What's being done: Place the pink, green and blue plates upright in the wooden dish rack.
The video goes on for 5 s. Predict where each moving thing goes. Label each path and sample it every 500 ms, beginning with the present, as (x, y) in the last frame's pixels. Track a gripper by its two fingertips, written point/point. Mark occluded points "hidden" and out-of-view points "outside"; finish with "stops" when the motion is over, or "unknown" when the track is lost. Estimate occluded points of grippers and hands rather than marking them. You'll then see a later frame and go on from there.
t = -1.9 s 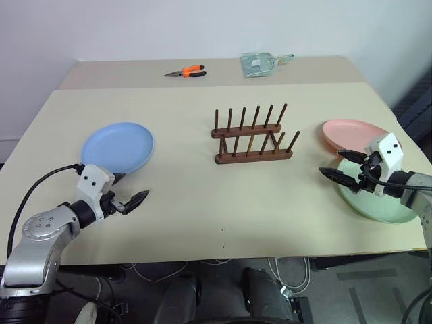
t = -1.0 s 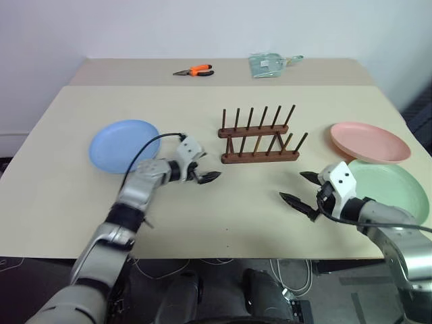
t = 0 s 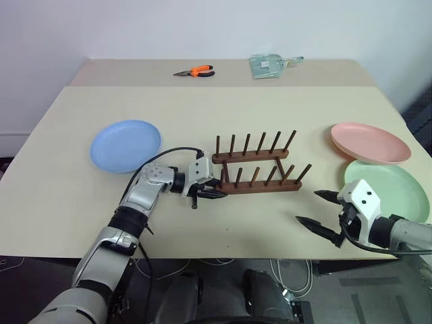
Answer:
wooden dish rack: (257, 167) (255, 159) (253, 152) (252, 146) stops
pink plate: (371, 143) (369, 142) (367, 141) (365, 140) (356, 108) (347, 76) (324, 67) (300, 115) (297, 124) (296, 125) (293, 124)
green plate: (387, 192) (385, 192) (383, 191) (382, 190) (384, 191) (385, 191) (386, 192) (385, 191) (385, 189) (385, 186) (348, 147)
left gripper: (227, 195)/(222, 182) (226, 187)/(220, 175) (224, 179)/(217, 169) (219, 175)/(211, 166) (222, 178)/(216, 170) (224, 182)/(220, 175) (227, 184)/(224, 178) (223, 187)/(220, 180) (226, 189)/(223, 182) (231, 191)/(228, 184) (226, 189)/(223, 182)
right gripper: (295, 217)/(314, 192) (291, 202)/(306, 182) (288, 187)/(299, 173) (294, 173)/(307, 154) (306, 141)/(317, 128) (318, 108)/(327, 101) (315, 95)/(322, 92) (298, 122)/(312, 113) (316, 147)/(333, 137) (347, 180)/(354, 174) (328, 140)/(333, 136)

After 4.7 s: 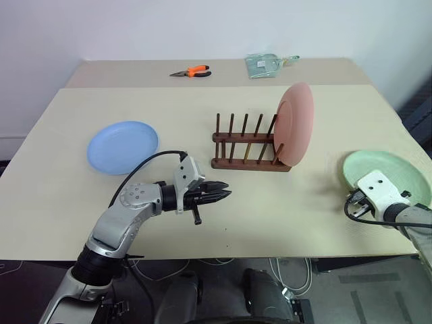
wooden dish rack: (253, 146) (251, 146) (249, 146) (248, 146) (247, 146) (246, 146) (252, 146) (251, 146) (247, 145) stops
pink plate: (294, 125) (292, 124) (291, 124) (288, 123) (288, 123) (288, 123) (294, 124) (294, 124) (290, 123) (286, 122) (286, 122)
green plate: (387, 184) (322, 122) (256, 61) (256, 95) (256, 115) (255, 122) (261, 122) (260, 122) (257, 122) (252, 121) (252, 121)
blue plate: (122, 148) (120, 148) (119, 148) (117, 149) (117, 149) (116, 150) (129, 136) (162, 92) (185, 87) (201, 87) (218, 91)
left gripper: (232, 192)/(229, 185) (223, 187)/(220, 181) (214, 182)/(211, 176) (213, 182)/(210, 176) (190, 173)/(182, 166) (96, 136)/(80, 134) (106, 144)/(102, 146) (123, 91)/(119, 93) (131, 56)/(126, 58) (112, 73)/(104, 70) (168, 152)/(157, 143)
right gripper: (356, 185)/(360, 179) (309, 111)/(315, 107) (263, 36)/(269, 36) (258, 66)/(263, 65) (254, 73)/(264, 63) (230, 98)/(256, 55) (201, 152)/(215, 110) (199, 152)/(208, 116) (195, 128)/(199, 127) (200, 109)/(204, 113) (214, 89)/(219, 89)

